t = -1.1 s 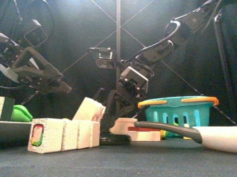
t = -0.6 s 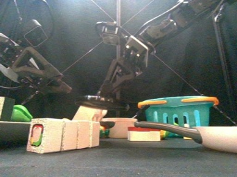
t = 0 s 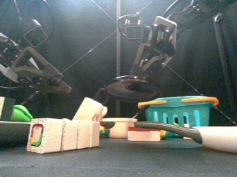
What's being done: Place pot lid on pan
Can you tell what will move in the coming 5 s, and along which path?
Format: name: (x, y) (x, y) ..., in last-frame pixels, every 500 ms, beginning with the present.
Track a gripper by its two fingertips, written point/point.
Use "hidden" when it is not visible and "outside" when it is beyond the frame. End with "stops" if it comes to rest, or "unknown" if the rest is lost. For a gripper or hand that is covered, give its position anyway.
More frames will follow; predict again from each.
black-rimmed pot lid: (133, 89) (157, 84) (168, 82) (183, 86) (207, 94) (227, 110) (231, 117) (234, 121) (234, 122) stops
right gripper: (131, 75)/(139, 77) (155, 69)/(163, 70) (165, 66)/(174, 66) (177, 73)/(186, 73) (200, 83)/(209, 83) (222, 102)/(231, 102) (227, 109)/(235, 109) (231, 113)/(236, 113) (230, 115)/(236, 115) (229, 115)/(236, 115) (228, 115)/(236, 115)

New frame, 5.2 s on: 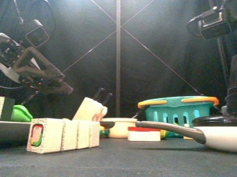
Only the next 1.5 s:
right gripper: (228, 115)/(236, 115) (227, 110)/(235, 110) (229, 113)/(236, 113) (229, 117)/(236, 117)

